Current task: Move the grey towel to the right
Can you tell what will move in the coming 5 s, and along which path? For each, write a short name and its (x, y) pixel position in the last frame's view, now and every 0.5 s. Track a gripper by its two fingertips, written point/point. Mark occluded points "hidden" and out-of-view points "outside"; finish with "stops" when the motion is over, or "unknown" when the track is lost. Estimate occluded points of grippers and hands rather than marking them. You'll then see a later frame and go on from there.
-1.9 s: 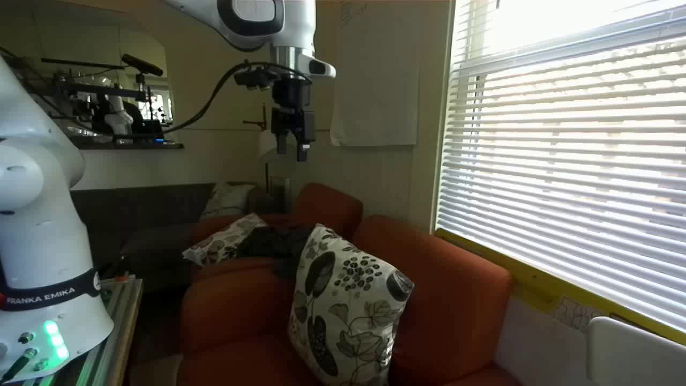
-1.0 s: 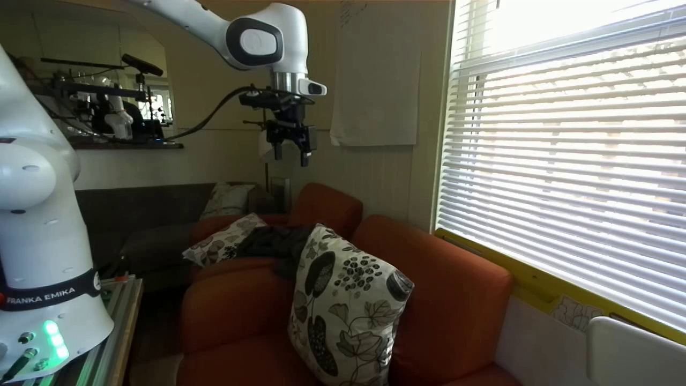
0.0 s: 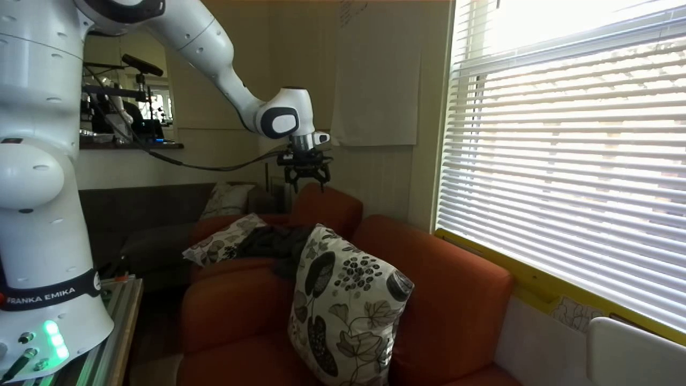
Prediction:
gripper: (323, 192)/(299, 193) (324, 208)/(301, 207) (328, 211)/(304, 210) (334, 218)/(311, 219) (330, 224)/(309, 223) (331, 239)/(313, 237) (323, 240)/(317, 239) (317, 237)/(316, 236) (320, 219)/(319, 219) (324, 202)/(323, 202) (324, 194)/(323, 194)

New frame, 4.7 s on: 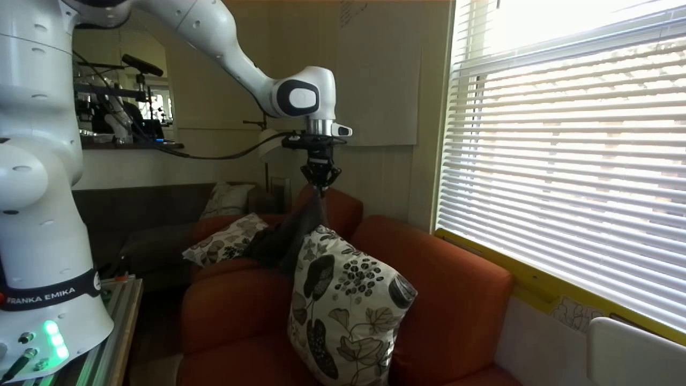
grey towel: (292, 239) (293, 239) (298, 246) (303, 253) (307, 258) (310, 263) (317, 266) (324, 269) (328, 272) (332, 274) (316, 276)
floral patterned pillow: (346, 310) (345, 312) (350, 314) (355, 316) (357, 318) (360, 319) (361, 321) (363, 322) (364, 323) (365, 324) (358, 323)
gripper: (324, 198)/(322, 198) (322, 194)/(320, 194) (340, 203)/(339, 203) (378, 216)/(377, 215) (392, 234)/(391, 234) (401, 245)/(401, 245) (405, 252)/(405, 251) (435, 279)/(436, 279) (441, 305)/(447, 304) (436, 263)/(455, 263) (420, 228)/(432, 225)

